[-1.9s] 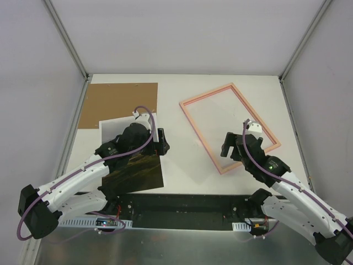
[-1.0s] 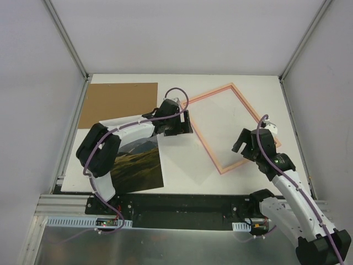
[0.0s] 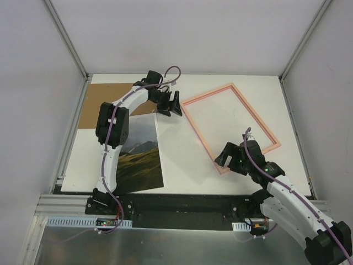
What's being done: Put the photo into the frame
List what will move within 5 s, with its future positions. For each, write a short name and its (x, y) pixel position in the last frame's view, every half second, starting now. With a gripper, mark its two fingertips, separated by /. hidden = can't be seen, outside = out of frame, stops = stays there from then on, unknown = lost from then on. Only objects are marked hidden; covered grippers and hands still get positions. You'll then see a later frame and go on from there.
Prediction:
pink wooden picture frame: (228, 126) (228, 126) (228, 126) (228, 126) (228, 126) (229, 126) (229, 126) (229, 126) (222, 128) (213, 131) (206, 133)
clear plastic sheet: (201, 139) (201, 139) (201, 139) (202, 139) (204, 139) (205, 141) (193, 129) (172, 106) (155, 94) (139, 85) (134, 81)
robot's left gripper: (172, 115)/(182, 114) (175, 122)/(183, 120) (180, 126)/(185, 124) (183, 128)/(185, 127) (184, 133)/(186, 131) (186, 133)/(186, 133) (185, 133)/(185, 133) (163, 90)/(164, 90) (141, 78)/(141, 78) (124, 79)/(125, 79) (122, 79)/(123, 79)
robot's right gripper: (216, 160)/(231, 166) (216, 161)/(231, 166) (215, 159)/(231, 164) (216, 158)/(232, 163) (216, 154)/(232, 159) (216, 154)/(233, 159) (217, 147)/(235, 151) (210, 148)/(228, 147) (202, 154)/(216, 151) (187, 149)/(190, 149) (168, 142)/(176, 143)

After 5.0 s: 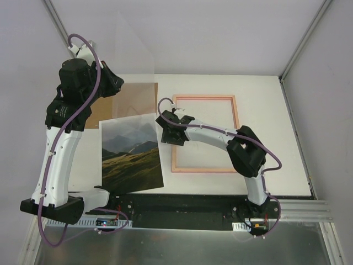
pink wooden picture frame: (205, 133) (206, 133) (206, 133) (199, 131) (193, 130) (189, 131) (189, 135) stops
clear plastic sheet: (134, 81) (134, 82) (145, 90) (151, 97) (155, 101) (159, 107) (164, 113) (169, 117) (173, 121) (182, 126) (188, 128)
robot's left gripper: (122, 79)/(123, 79) (125, 80)/(125, 80) (135, 86)/(136, 86) (140, 94)/(141, 93) (144, 96)/(145, 96) (148, 102)/(148, 102) (151, 107)/(152, 107) (153, 116)/(153, 116) (154, 116)/(154, 116) (165, 117)/(165, 116) (172, 121)/(172, 121)
robot's right gripper: (167, 141)/(176, 143) (203, 126)/(219, 132) (230, 139)/(245, 145) (225, 142)/(232, 143) (221, 142)/(226, 142) (218, 145)/(222, 145) (221, 148)/(231, 149) (229, 131)/(236, 134) (227, 134)/(230, 136) stops

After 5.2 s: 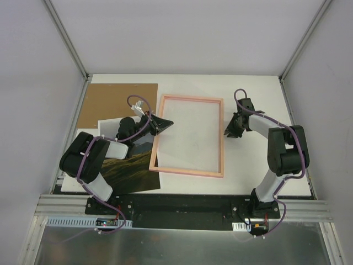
robot's left gripper: (172, 121)/(173, 121) (173, 125)/(173, 125) (170, 132)/(170, 132) (168, 135)/(168, 134) (167, 132)/(167, 131) (165, 129)/(166, 129) (165, 131)/(165, 130) (166, 133)/(166, 133) (167, 136)/(167, 136) stops

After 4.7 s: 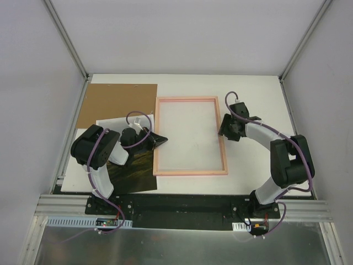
robot's left gripper: (167, 138)/(167, 138) (169, 137)/(169, 137) (169, 134)/(169, 134) (169, 135)/(169, 134) (167, 135)/(167, 135) (167, 136)/(167, 135) (167, 134)/(167, 134) (167, 134)/(167, 133) (167, 132)/(167, 132) stops
robot's right gripper: (220, 134)/(228, 138) (221, 140)/(225, 141) (218, 140)/(225, 143) (215, 139)/(224, 143) (211, 137)/(223, 144) (210, 135)/(222, 144) (209, 135)/(221, 144) stops

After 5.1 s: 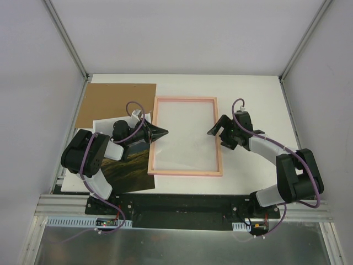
robot's left gripper: (168, 130)/(168, 130) (168, 128)/(168, 127) (169, 132)/(169, 132) (170, 134)/(170, 133) (170, 138)/(170, 137) (171, 137)/(171, 137) (170, 137)/(170, 137) (168, 137)/(169, 137) (169, 134)/(169, 133) (169, 134)/(169, 134) (168, 132)/(168, 131)
robot's right gripper: (208, 133)/(220, 142) (207, 129)/(218, 139) (208, 129)/(220, 139) (214, 129)/(228, 138) (214, 128)/(226, 137) (212, 127)/(225, 136) (212, 128)/(224, 137) (211, 128)/(224, 137) (211, 128)/(223, 137) (211, 128)/(223, 136) (207, 129)/(220, 137)

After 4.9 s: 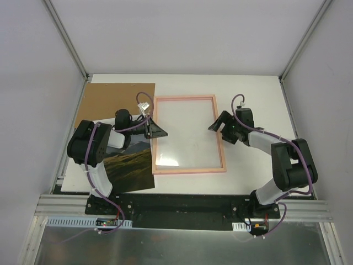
pink wooden picture frame: (187, 134) (182, 136) (180, 137) stops
clear plastic sheet: (186, 132) (182, 134) (180, 134) (179, 134) stops
robot's left gripper: (168, 133)/(168, 133) (167, 130)/(167, 130) (166, 130)/(166, 130) (165, 128)/(165, 127) (163, 128)/(163, 128) stops
robot's right gripper: (209, 128)/(221, 137) (203, 135)/(215, 143) (202, 136)/(214, 144) (201, 135)/(212, 143) (201, 134)/(212, 143) (204, 130)/(214, 139) (211, 125)/(221, 134) (213, 125)/(222, 134) stops

